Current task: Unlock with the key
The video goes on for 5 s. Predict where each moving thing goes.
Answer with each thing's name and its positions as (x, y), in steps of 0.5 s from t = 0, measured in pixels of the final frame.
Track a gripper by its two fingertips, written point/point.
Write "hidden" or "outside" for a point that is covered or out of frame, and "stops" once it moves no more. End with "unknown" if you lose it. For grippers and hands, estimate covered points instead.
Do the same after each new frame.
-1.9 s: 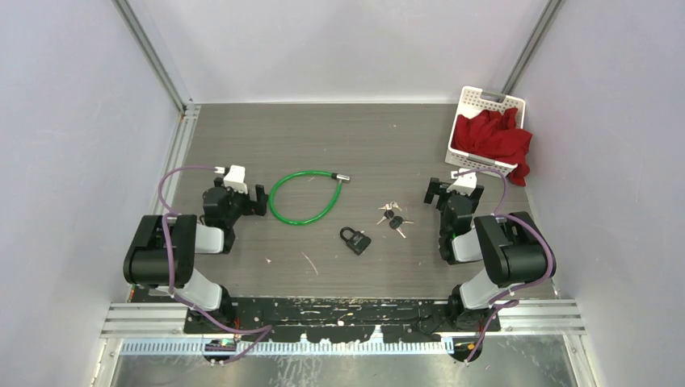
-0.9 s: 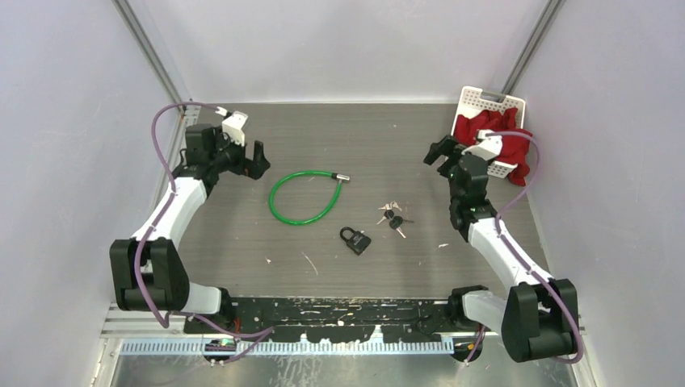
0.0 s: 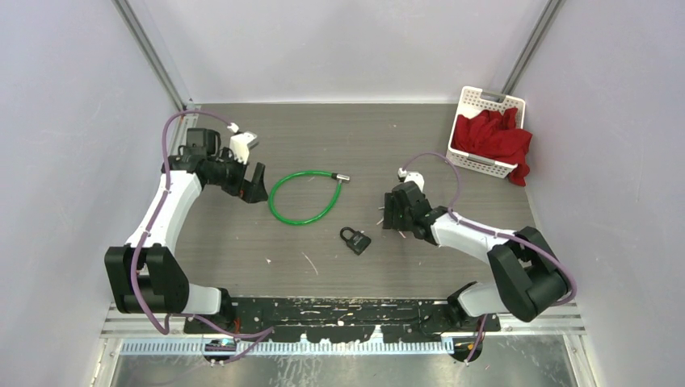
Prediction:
black-headed keys on a ring: (395, 220) (390, 217) hidden (356, 204) (328, 217) (309, 224) (300, 221) (297, 209) (290, 209) stops
robot's left gripper: (245, 185)/(267, 196) (246, 187)/(269, 198) (254, 187)/(276, 200) (275, 196)/(290, 216) (296, 207)/(301, 232) (296, 221)/(294, 250) (299, 222)/(295, 251) (288, 220)/(294, 250) (288, 207)/(298, 227) (294, 216)/(296, 219) (293, 214)/(293, 215)
robot's right gripper: (387, 221)/(407, 221) (389, 221)/(396, 221) (385, 224)/(386, 224) (356, 198)/(357, 198) (328, 208)/(328, 208) (308, 216)/(308, 216) (296, 215)/(296, 215) (291, 202)/(291, 202) (282, 200)/(282, 200) (284, 198)/(284, 199) (284, 205)/(285, 205)

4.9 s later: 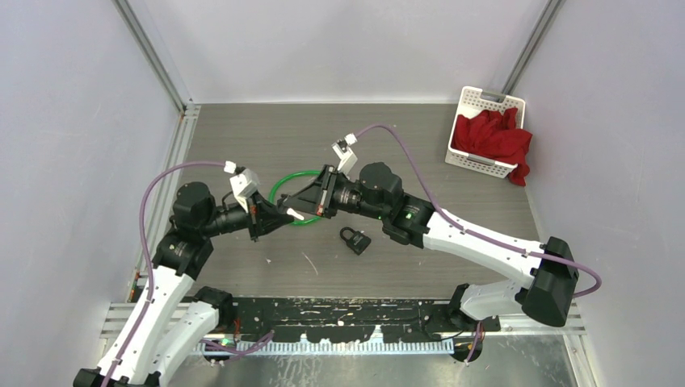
black-headed keys on a ring: (290, 212) (289, 221) (287, 228) (285, 235) (287, 240) (291, 246) (291, 249) (296, 250) (294, 247) (294, 241) (292, 249)
robot's left gripper: (293, 215)/(293, 216) (289, 228)/(289, 229) (282, 240)/(282, 240) (279, 248)/(279, 248) (277, 252)/(277, 252) (276, 251)/(276, 252) (277, 249)/(277, 250) (281, 235)/(281, 255) (288, 239)/(288, 241) (286, 241)/(286, 242) (283, 245)/(283, 246)
robot's right gripper: (285, 203)/(285, 204) (304, 199)/(314, 201) (306, 227)/(313, 214) (287, 238)/(290, 223) (281, 238)/(283, 230) (283, 238)/(283, 235) (289, 245)/(289, 241) (295, 246)/(295, 245) (292, 243)/(292, 241) (289, 250)/(293, 227) (289, 248)/(289, 239)

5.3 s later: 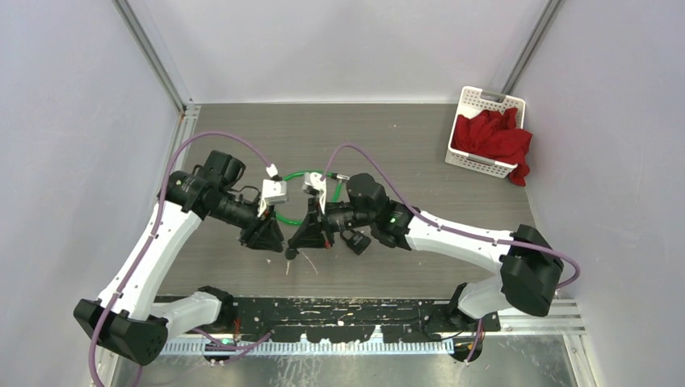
black padlock: (355, 239) (355, 239) (355, 239) (355, 239) (355, 239) hidden hidden (320, 178) (320, 192) (317, 220) (316, 250)
black-headed keys on a ring: (290, 255) (332, 247) (382, 229) (411, 225) (416, 226) (416, 224) (407, 220) (389, 214) (383, 216) (379, 220) (375, 224)
robot's left gripper: (284, 240)/(284, 249) (291, 218)/(292, 247) (322, 217)/(315, 248) (353, 227)/(335, 252) (365, 230)/(345, 253) (366, 241)/(354, 253) (327, 169)/(323, 189) (323, 168)/(326, 188) (325, 175)/(324, 197) (324, 219)/(319, 231) (327, 255)/(321, 262)
robot's right gripper: (290, 243)/(290, 242) (335, 241)/(335, 240) (384, 224)/(385, 224) (415, 215)/(416, 215) (420, 215)/(421, 216) (420, 215)/(421, 215) (411, 211)/(413, 211) (389, 205)/(390, 205) (384, 207)/(385, 207) (382, 208)/(383, 207) (362, 233)/(362, 231)

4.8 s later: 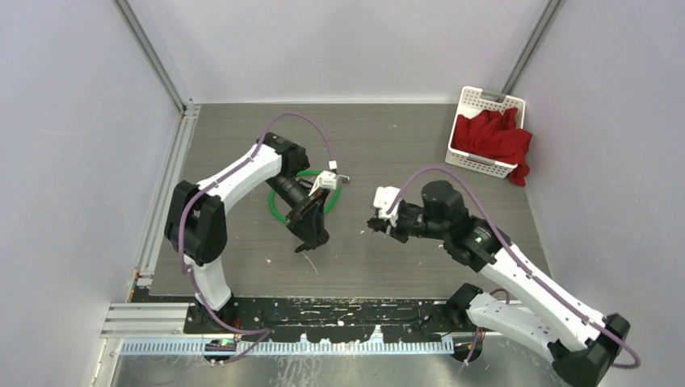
black padlock: (312, 242) (322, 263) (324, 264) (326, 264) (327, 263) (327, 262) (327, 259) (326, 257) stops
robot's left gripper: (323, 239)/(318, 247) (334, 262)/(326, 270) (337, 264)/(327, 273) (339, 264)/(328, 273) (340, 263)/(330, 272) (340, 262)/(330, 272) (339, 260)/(329, 270) (342, 255)/(333, 263) stops
robot's right gripper: (369, 223)/(370, 221) (354, 248)/(354, 246) (357, 259)/(357, 258) (356, 262)/(355, 260) (355, 262)/(354, 260) (354, 261)/(353, 259) (352, 260)/(351, 258) (354, 254)/(354, 253) stops

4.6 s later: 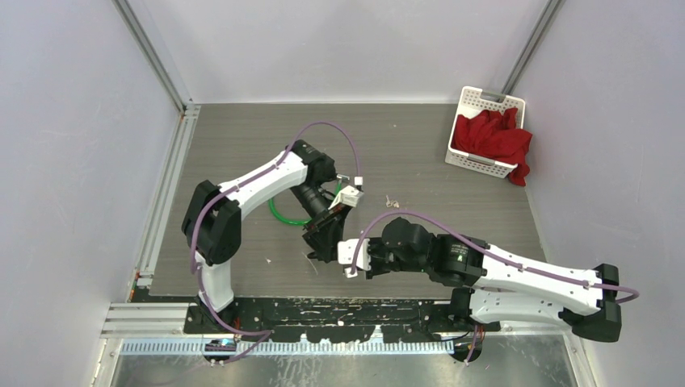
black padlock: (323, 253) (326, 251) (330, 249) (326, 254) (323, 253) (321, 253) (321, 252) (327, 246) (333, 240) stops
robot's left gripper: (340, 252)/(332, 261) (343, 250)/(335, 259) (344, 248)/(336, 257) (342, 254)/(333, 264) (338, 252)/(333, 262) (336, 253)/(331, 263) (336, 250)/(330, 261) (343, 240)/(335, 251) (349, 240)/(341, 251) stops
robot's right gripper: (351, 255)/(351, 254) (356, 252)/(356, 250) (357, 252)/(357, 250) (353, 257)/(353, 256) (352, 256)/(352, 255) (350, 258)/(350, 256) (351, 256)/(351, 254) (356, 247)/(356, 245) (358, 247)/(358, 245) (356, 245)/(356, 244) (350, 241)/(350, 239)

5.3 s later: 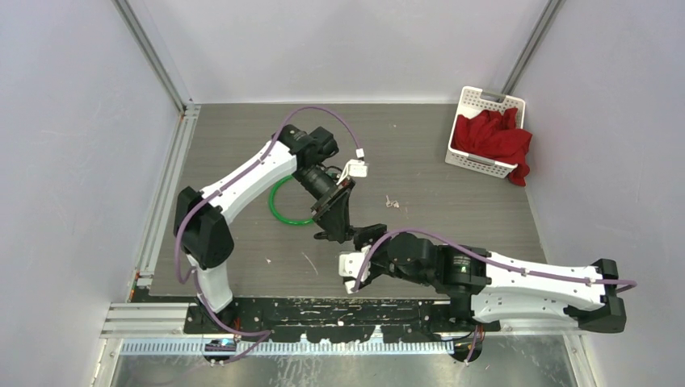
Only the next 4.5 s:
black padlock: (334, 234) (334, 235) (333, 233) hidden hidden hidden hidden (330, 216) stops
black-headed keys on a ring: hidden hidden hidden (330, 227) (333, 228) (339, 228) (339, 226) (346, 226) stops
robot's left gripper: (349, 233)/(346, 241) (351, 234)/(344, 243) (352, 231)/(342, 243) (330, 188)/(324, 227) (339, 197)/(331, 233) (336, 191)/(334, 218) (336, 195)/(335, 213) (335, 203)/(332, 220) stops
robot's right gripper: (349, 257)/(350, 230) (344, 253)/(344, 223) (341, 243)/(341, 230) (346, 237)/(350, 225) (329, 227)/(334, 218) (327, 217)/(333, 208) (324, 212)/(331, 204) (346, 205)/(353, 192) (348, 221)/(353, 208) (345, 220)/(349, 211)

